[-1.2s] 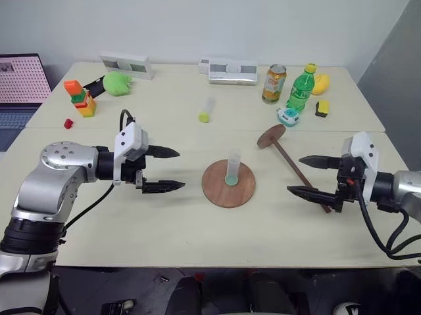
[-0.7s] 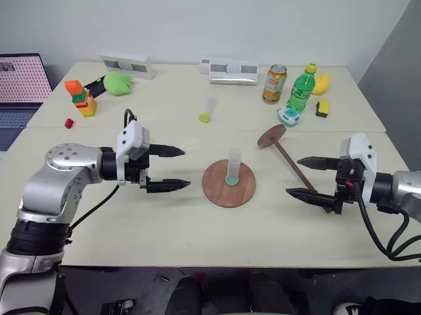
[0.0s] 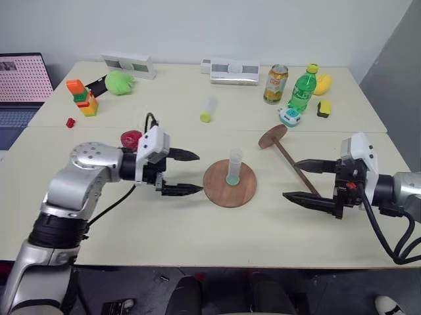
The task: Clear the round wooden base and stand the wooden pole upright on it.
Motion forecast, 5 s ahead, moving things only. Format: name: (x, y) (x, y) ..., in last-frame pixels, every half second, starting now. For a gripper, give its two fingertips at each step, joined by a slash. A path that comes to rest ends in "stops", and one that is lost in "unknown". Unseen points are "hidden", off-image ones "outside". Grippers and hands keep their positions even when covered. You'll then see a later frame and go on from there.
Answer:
clear tube with teal cap: (234, 168) (234, 168) (233, 167) (212, 136) (184, 120) (175, 124) (176, 126) (176, 126) (175, 126) (171, 126) (167, 126)
left gripper: (200, 158)/(203, 188) (229, 156)/(234, 183) (242, 157)/(247, 173) (220, 129)/(227, 137) (186, 113)/(196, 116) (169, 121)/(187, 123) (165, 131)/(186, 139) (165, 144)/(181, 162) (178, 151)/(187, 179) (202, 154)/(201, 189) (207, 162)/(204, 197)
right gripper: (294, 165)/(282, 194) (286, 157)/(274, 187) (285, 152)/(271, 182) (282, 150)/(267, 178) (275, 145)/(259, 170) (275, 143)/(257, 168) (280, 151)/(263, 175) (285, 160)/(270, 184) (292, 167)/(282, 183) (295, 165)/(291, 171) (293, 162)/(285, 171)

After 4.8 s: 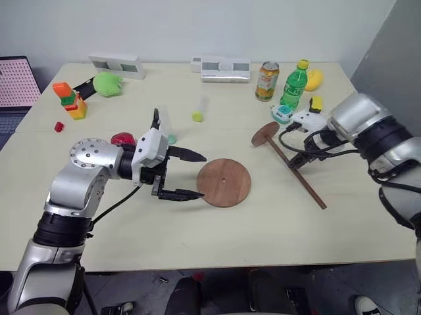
wooden pole with disc top: (285, 159) (285, 158) (285, 157) (245, 100) (232, 96) (222, 114) (222, 115) (219, 123) (220, 126) (221, 122) (222, 123)
left gripper: (207, 160)/(205, 195) (206, 163)/(203, 198) (205, 166)/(202, 201) (197, 168)/(193, 200) (195, 173)/(192, 205) (195, 174)/(192, 206) (193, 176)/(191, 207) (193, 178)/(190, 210) (194, 175)/(192, 207) (193, 175)/(191, 206) (197, 177)/(195, 208)
right gripper: (293, 157)/(288, 167) (293, 163)/(285, 171) (293, 164)/(285, 171) (241, 124)/(236, 129) (222, 123)/(217, 128) (214, 138)/(209, 142) (214, 138)/(210, 142) (213, 146)/(209, 151) (214, 148)/(210, 153) (222, 149)/(205, 165) (247, 154)/(229, 177)

